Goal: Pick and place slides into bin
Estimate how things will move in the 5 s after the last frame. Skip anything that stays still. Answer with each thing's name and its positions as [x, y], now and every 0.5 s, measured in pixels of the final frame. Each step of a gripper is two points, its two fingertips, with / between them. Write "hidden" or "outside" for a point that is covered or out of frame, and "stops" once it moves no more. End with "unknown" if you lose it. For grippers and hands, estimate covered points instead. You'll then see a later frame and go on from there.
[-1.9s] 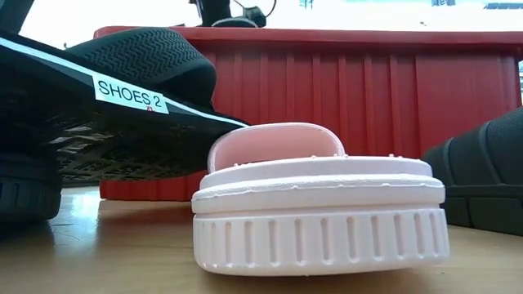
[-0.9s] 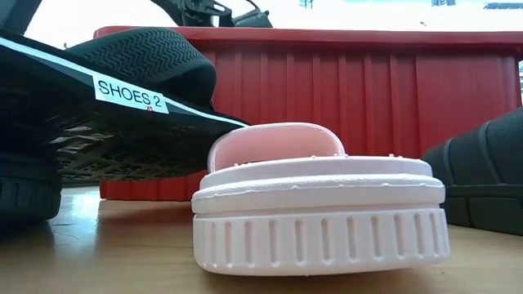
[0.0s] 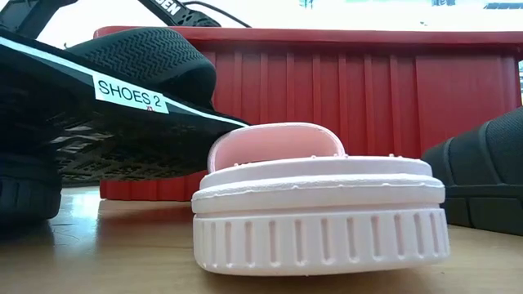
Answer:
black slide with white label: [110, 108] [110, 108] [110, 108] [110, 108] [110, 108] [110, 108] [110, 108] [110, 108] [108, 111] [105, 113] [102, 116]
black robot gripper: [208, 145]/[221, 145] [200, 145]/[221, 147] [198, 135]/[222, 139] [202, 79]/[224, 87] outside outside outside [110, 69]/[135, 78] [117, 80]/[137, 87] [124, 91]/[140, 96] [131, 102]/[142, 105]

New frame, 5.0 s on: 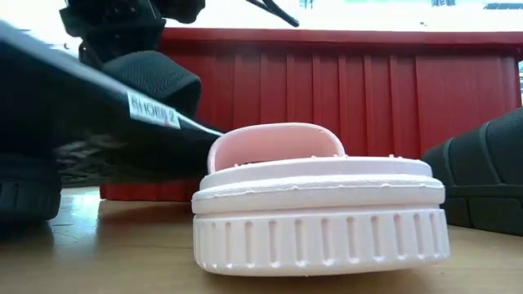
black slide with white label: [102, 116] [176, 7] hidden [212, 26] hidden hidden hidden hidden hidden hidden hidden
pink slide: [317, 202] [317, 202] [317, 202] [317, 202] [317, 202] [317, 202] [317, 202] [323, 203] [329, 204] [332, 204] [335, 205]
black robot gripper: [131, 102]/[142, 105] outside outside outside [200, 57]/[210, 60] [190, 88]/[199, 90] [184, 110]/[194, 112] [180, 120]/[190, 122] [177, 131]/[187, 132] [174, 138]/[185, 139] [171, 143]/[184, 143]

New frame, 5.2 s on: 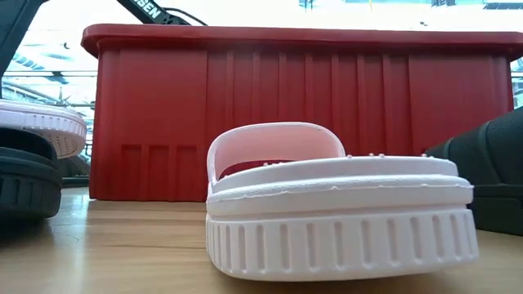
black robot gripper: [170, 145]/[183, 145] [162, 142]/[188, 145] [162, 127]/[188, 132] [178, 59]/[201, 69] outside outside outside outside outside outside outside

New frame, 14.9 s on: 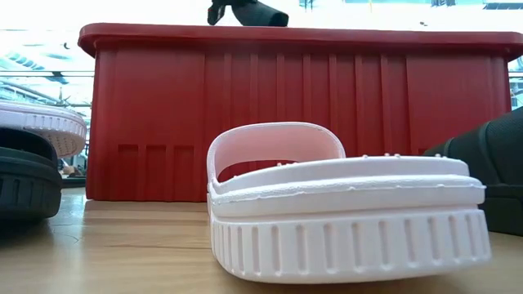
black robot gripper: outside outside [266, 76]/[285, 80] [266, 92]/[287, 96] [264, 103]/[286, 107] [267, 103]/[287, 107] [268, 101]/[286, 106] [268, 101]/[286, 105] [265, 115]/[283, 118] [263, 122]/[281, 126] [262, 123]/[280, 127]

